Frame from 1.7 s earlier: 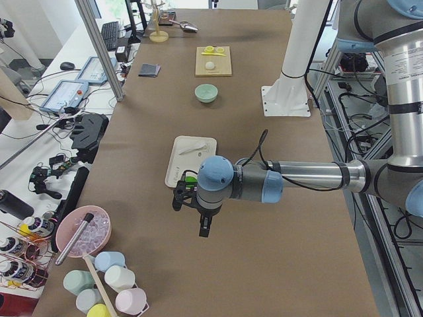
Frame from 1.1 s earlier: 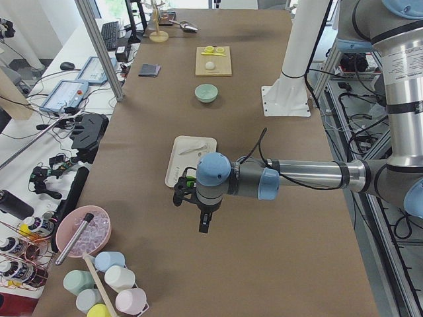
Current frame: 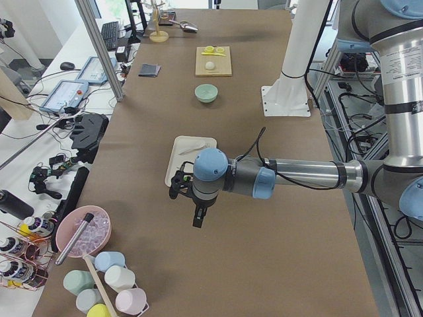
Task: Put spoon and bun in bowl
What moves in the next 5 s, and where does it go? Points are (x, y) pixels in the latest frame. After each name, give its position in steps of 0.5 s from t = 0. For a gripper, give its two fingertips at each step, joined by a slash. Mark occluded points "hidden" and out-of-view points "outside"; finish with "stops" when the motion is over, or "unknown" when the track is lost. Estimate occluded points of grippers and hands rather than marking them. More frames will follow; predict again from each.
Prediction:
left gripper: (196, 228)/(198, 225) (195, 225)/(196, 222) (193, 220)/(194, 216) (191, 211)/(192, 208) (189, 191)/(190, 188) (187, 172)/(188, 168) (186, 157)/(187, 154) (186, 147)/(187, 144) (189, 149)/(189, 146) (191, 151)/(192, 148) (193, 145)/(193, 141)
right gripper: (217, 7)/(217, 9) (217, 7)/(217, 9) (217, 7)/(217, 9) (217, 8)/(217, 10) (216, 13)/(216, 15) (214, 21)/(214, 23) (210, 32)/(210, 35) (208, 42)/(208, 45) (208, 46)/(208, 49) (209, 51)/(209, 53) (209, 54)/(209, 57)

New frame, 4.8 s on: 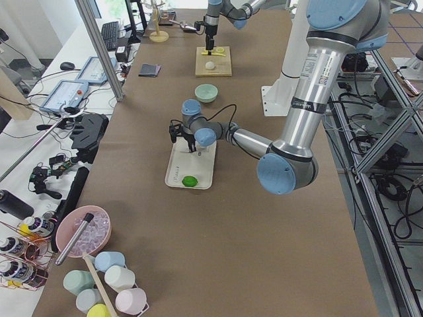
white spoon: (194, 149) (195, 132) (196, 115) (197, 100) (198, 88) (197, 87) (198, 88) (199, 90) (200, 90) hidden hidden
white round bun: (210, 65) (210, 65) (210, 65) (210, 65) hidden hidden hidden hidden hidden (207, 72) (207, 79)
left gripper: (192, 153)/(193, 149) (193, 136)/(194, 132) (194, 119)/(195, 116) (196, 104)/(197, 100) (198, 90)/(198, 88) (197, 90)/(197, 87) (197, 90)/(198, 88) (198, 91)/(199, 88) (197, 97)/(197, 94) (192, 109)/(192, 106) (192, 120)/(192, 116)
right gripper: (210, 53)/(210, 55) (208, 56)/(208, 59) (207, 59)/(207, 62) (207, 62)/(207, 65) (208, 63)/(208, 67) (210, 64)/(210, 67) (210, 63)/(210, 66) (209, 61)/(209, 64) (208, 63)/(207, 66) (206, 70)/(206, 73) (206, 77)/(206, 80)

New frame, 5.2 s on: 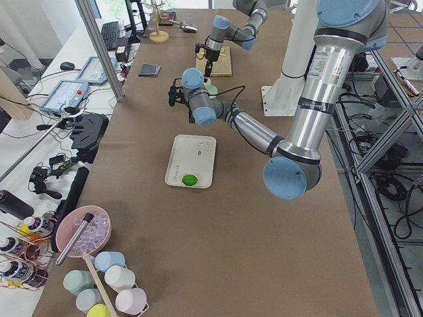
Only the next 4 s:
white round bun: (207, 81) (208, 87) (209, 94) stops
left gripper: (192, 124)/(192, 120) (191, 127)/(192, 124) (191, 131)/(192, 127) (187, 162)/(188, 158) (191, 195)/(191, 191) (198, 224)/(199, 220) (204, 240)/(205, 236) (205, 236)/(206, 233) (207, 233)/(208, 230)
right gripper: (206, 79)/(206, 83) (206, 71)/(206, 74) (206, 63)/(206, 66) (204, 37)/(204, 39) (204, 20)/(204, 22) (208, 12)/(208, 14) (210, 7)/(210, 9) stops

